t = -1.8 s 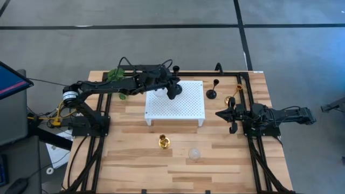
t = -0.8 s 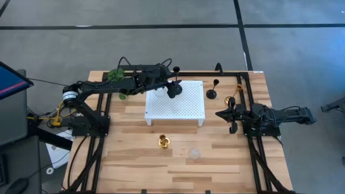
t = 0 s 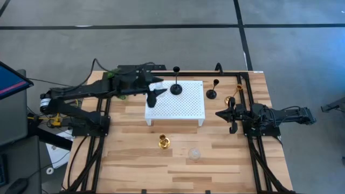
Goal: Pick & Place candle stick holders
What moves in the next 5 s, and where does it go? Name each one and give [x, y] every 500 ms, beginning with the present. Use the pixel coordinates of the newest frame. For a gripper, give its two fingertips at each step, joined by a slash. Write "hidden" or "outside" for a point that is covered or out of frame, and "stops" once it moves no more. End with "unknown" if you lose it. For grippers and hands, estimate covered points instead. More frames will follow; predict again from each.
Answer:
robot's left gripper: [163, 80]/[166, 89] [155, 95]/[155, 96] [152, 106]/[152, 107] [153, 108]/[153, 108] [153, 111]/[153, 111] stops
robot's right gripper: [215, 113]/[215, 113] [218, 108]/[218, 108] [224, 100]/[224, 100] [221, 105]/[221, 105] [216, 93]/[216, 93] [209, 91]/[209, 91] [219, 102]/[219, 102] [226, 104]/[226, 104] [236, 106]/[236, 106] stops

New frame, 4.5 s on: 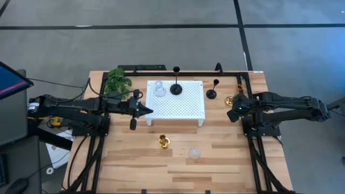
tall gold candlestick holder: [233, 95] [233, 95] [233, 95] hidden hidden hidden hidden [210, 78] [198, 81] [192, 82] [192, 82]
robot's right gripper: [235, 110]/[235, 110] [234, 108]/[235, 108] [232, 99]/[239, 97] [232, 94]/[239, 92] [233, 93]/[237, 92] [233, 93]/[233, 93] [228, 84]/[228, 84] [212, 75]/[212, 74] [197, 78]/[197, 78] [192, 79]/[192, 79] [190, 80]/[190, 80]

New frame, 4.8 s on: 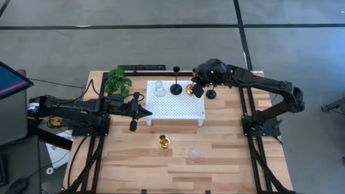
robot's right gripper: [192, 80]/[192, 80] [191, 79]/[191, 79] [192, 79]/[192, 79] [194, 83]/[196, 80] [206, 86]/[208, 83] [216, 96]/[216, 96] [211, 109]/[211, 109] [213, 110]/[213, 110] [213, 107]/[213, 107] [210, 107]/[214, 104] [210, 101]/[214, 98]

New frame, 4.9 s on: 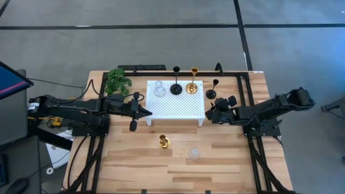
short black candlestick holder: [212, 90] [212, 90] [212, 90] [213, 91] [216, 93] [217, 92] [202, 96] [186, 101] [179, 102] stops
robot's right gripper: [210, 102]/[215, 99] [210, 94]/[214, 91] [210, 88]/[214, 86] [211, 87]/[212, 87] [215, 91]/[216, 91] [218, 88]/[218, 88] [202, 94]/[202, 94] [185, 97]/[185, 97] [177, 97]/[177, 97] stops

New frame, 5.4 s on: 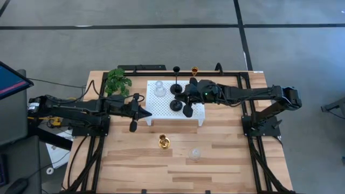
robot's left gripper: [152, 114]/[152, 115] [152, 114]/[152, 115] [152, 114]/[152, 115] [152, 114]/[152, 115] [152, 114]/[152, 115] [152, 114]/[152, 115] [150, 124]/[150, 124] [145, 139]/[145, 140] [143, 142]/[143, 142] stops
robot's right gripper: [175, 97]/[175, 97] [174, 98]/[174, 98] [174, 99]/[175, 98] [174, 99]/[175, 97] [179, 98]/[179, 94] [192, 97]/[193, 93] [200, 115]/[200, 111] [199, 119]/[199, 117] [192, 125]/[191, 124] [176, 136]/[176, 136] [175, 141]/[175, 141]

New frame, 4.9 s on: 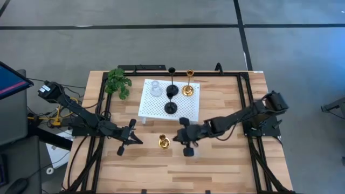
robot's left gripper: [143, 143]/[143, 144] [143, 144]/[143, 144] [143, 144]/[143, 144] [143, 144]/[143, 144] [143, 144]/[143, 144] [143, 144]/[143, 144] [144, 142]/[144, 143] [153, 145]/[153, 145] [160, 145]/[160, 145] [162, 140]/[162, 141] [164, 138]/[164, 145]
robot's right gripper: [173, 141]/[173, 140] [188, 133]/[188, 133] [190, 129]/[190, 129] [191, 123]/[191, 123] [194, 120]/[194, 120] [195, 119]/[195, 119] [197, 129]/[197, 129] stops

